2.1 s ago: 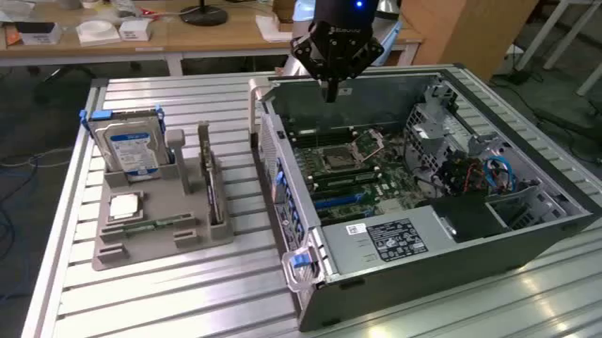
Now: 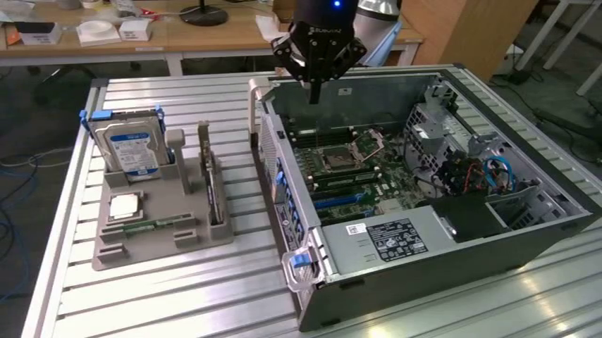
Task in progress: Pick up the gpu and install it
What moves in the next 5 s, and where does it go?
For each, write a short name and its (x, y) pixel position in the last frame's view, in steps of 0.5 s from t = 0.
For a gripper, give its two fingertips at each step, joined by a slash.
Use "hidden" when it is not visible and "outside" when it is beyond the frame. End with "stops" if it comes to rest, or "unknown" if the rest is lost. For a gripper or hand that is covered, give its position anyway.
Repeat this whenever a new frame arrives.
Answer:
gripper: (312, 101)/(312, 101) (303, 102)/(303, 102) (294, 103)/(294, 103) (285, 104)/(285, 104) (276, 105)/(276, 105) (267, 106)/(267, 106) (258, 107)/(257, 107) (248, 108)/(248, 108) (239, 109)/(238, 109) (229, 110)/(229, 110) (219, 111)/(219, 111)

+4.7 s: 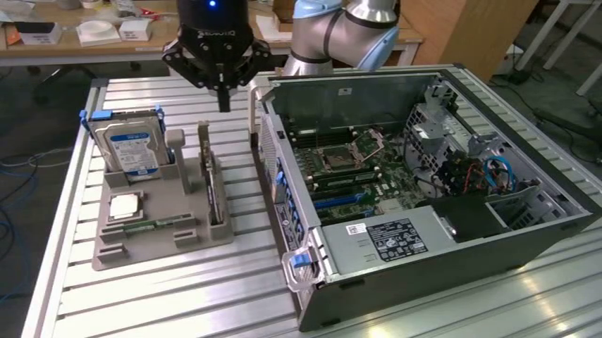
gripper: (225, 110)/(225, 110) (215, 111)/(215, 111) (205, 112)/(205, 112) (195, 113)/(195, 113) (192, 114)/(192, 114) (192, 114)/(192, 114) (197, 113)/(187, 114) (205, 113)/(178, 115) (210, 111)/(172, 115) (210, 116)/(173, 120) (211, 121)/(175, 125)

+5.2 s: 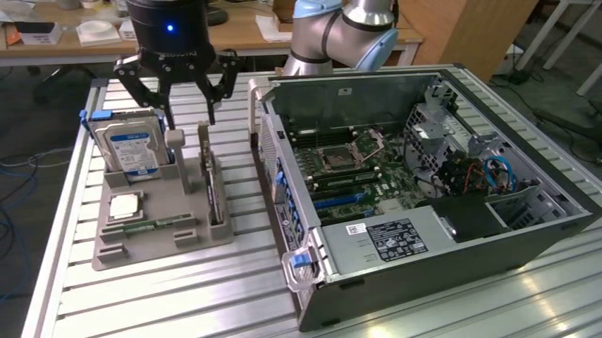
gripper: (211, 123)/(175, 127) (211, 128)/(176, 133) (212, 133)/(177, 138) (213, 138)/(178, 143) (214, 143)/(180, 147) (214, 147)/(181, 152) (215, 153)/(182, 158) (219, 158)/(187, 163) (220, 162)/(188, 166) (222, 166)/(190, 170) (223, 170)/(191, 174)

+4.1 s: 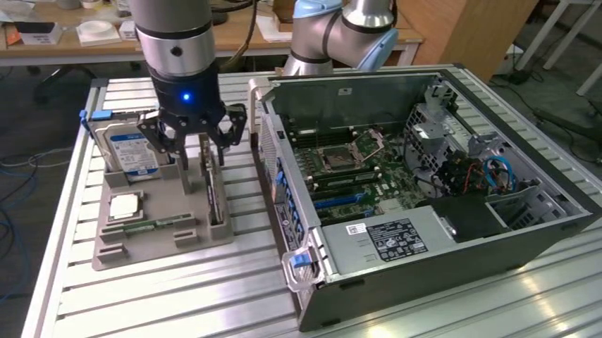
gripper: (221, 163)/(189, 167) (222, 167)/(190, 171) (223, 170)/(192, 174) (223, 174)/(192, 178) (224, 178)/(193, 182) (224, 181)/(194, 185) (225, 185)/(195, 189) (225, 188)/(196, 192) (225, 188)/(196, 192) (222, 189)/(200, 192) (216, 190)/(206, 192)

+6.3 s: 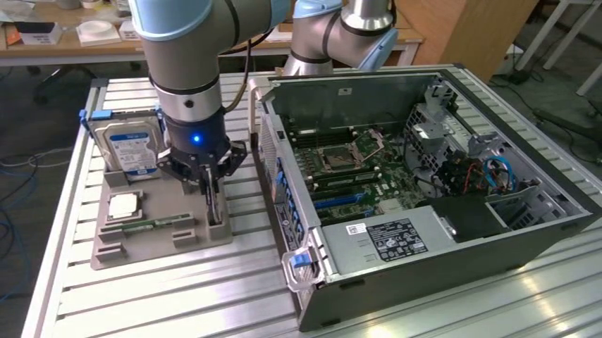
graphics card: (210, 177) (209, 174) (208, 171) (207, 167) (206, 162) (205, 155) (203, 146) (202, 136) (200, 126) (198, 115) (195, 101)
gripper: (216, 190)/(206, 191) (216, 188)/(206, 189) (215, 180)/(204, 182) (214, 176)/(203, 177) (213, 170)/(202, 172) (212, 161)/(201, 163) (210, 151)/(199, 152) (209, 140)/(197, 141) (207, 128)/(195, 129) (205, 115)/(192, 116) (203, 101)/(190, 102)

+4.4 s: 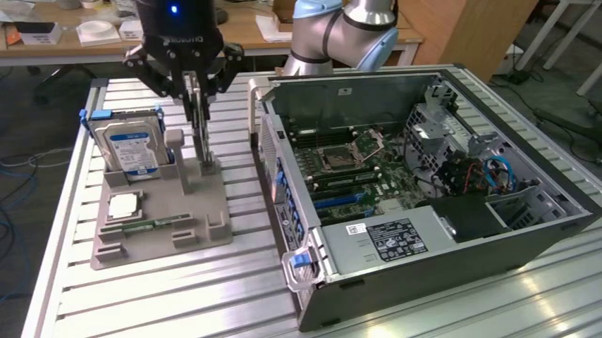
graphics card: (198, 118) (196, 104) (193, 89) (195, 80) (213, 79) (232, 78) (251, 77) (269, 77) (286, 78) (302, 78) (318, 77)
gripper: (205, 118)/(193, 119) (203, 104)/(190, 105) (201, 89)/(188, 90) (203, 83)/(189, 83) (221, 81)/(207, 82) (239, 80)/(225, 81) (256, 79)/(243, 79) (273, 78)/(260, 78) (289, 77)/(277, 77) (306, 76)/(294, 77) (322, 75)/(310, 76)

